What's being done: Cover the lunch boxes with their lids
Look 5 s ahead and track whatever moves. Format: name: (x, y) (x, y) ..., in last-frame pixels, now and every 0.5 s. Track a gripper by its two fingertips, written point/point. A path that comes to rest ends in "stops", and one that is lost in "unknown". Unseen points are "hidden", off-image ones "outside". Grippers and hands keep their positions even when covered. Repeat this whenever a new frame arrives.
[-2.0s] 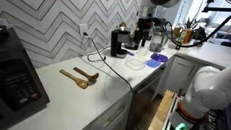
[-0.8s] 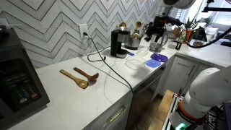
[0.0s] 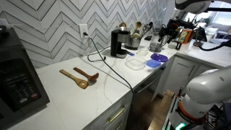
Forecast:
gripper: (168, 43)/(159, 42) (172, 45)/(163, 43) (175, 52)/(166, 48) (179, 57)/(169, 54) (178, 57)/(169, 54) (176, 58)/(167, 56) (175, 60)/(167, 58) (170, 61)/(163, 58) (169, 62)/(162, 58) (167, 63)/(164, 61) (167, 62)/(165, 61)

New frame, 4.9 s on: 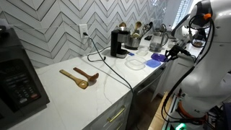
purple lid: (160, 57) (160, 58) (159, 57) (161, 53) (158, 52) (148, 54) (141, 56) (139, 57) (138, 58) stops
gripper: (167, 62)/(165, 61) (167, 61)/(166, 61) (167, 60)/(166, 59) (169, 55)/(168, 55) (168, 53)/(167, 53) (158, 53)/(157, 53) (150, 55)/(149, 55) (147, 56)/(147, 56) (146, 58)/(146, 57) stops

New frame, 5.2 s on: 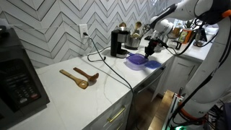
gripper: (146, 59)/(145, 59) (146, 59)/(145, 59) (145, 59)/(145, 59) (144, 58)/(144, 58) (143, 58)/(143, 58) (143, 58)/(143, 58) (143, 59)/(143, 59) (143, 59)/(143, 59) (144, 59)/(142, 58) (148, 58)/(143, 55) (160, 57)/(154, 55)

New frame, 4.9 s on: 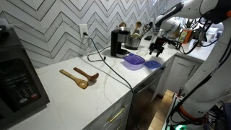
blue lid: (153, 65) (153, 65) (153, 65) (153, 65) (152, 65) (152, 64) (153, 63) (155, 59) (156, 56) (157, 52) (156, 48)
gripper: (157, 57)/(150, 55) (167, 61)/(159, 59) (166, 63)/(159, 61) (162, 64)/(157, 63) (161, 65)/(158, 64) (160, 65)/(159, 64) (162, 64)/(161, 63) (165, 58)/(164, 57) (166, 55)/(166, 55) (167, 51)/(166, 51) (165, 47)/(165, 47)

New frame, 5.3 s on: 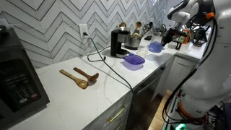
blue lid: (155, 47) (152, 46) (149, 45) (147, 45) (146, 45) (145, 46) stops
gripper: (163, 46)/(163, 46) (159, 45)/(158, 45) (156, 44)/(155, 44) (153, 44)/(153, 44) (152, 45)/(151, 45) (151, 46)/(151, 46) (152, 47)/(152, 47) stops

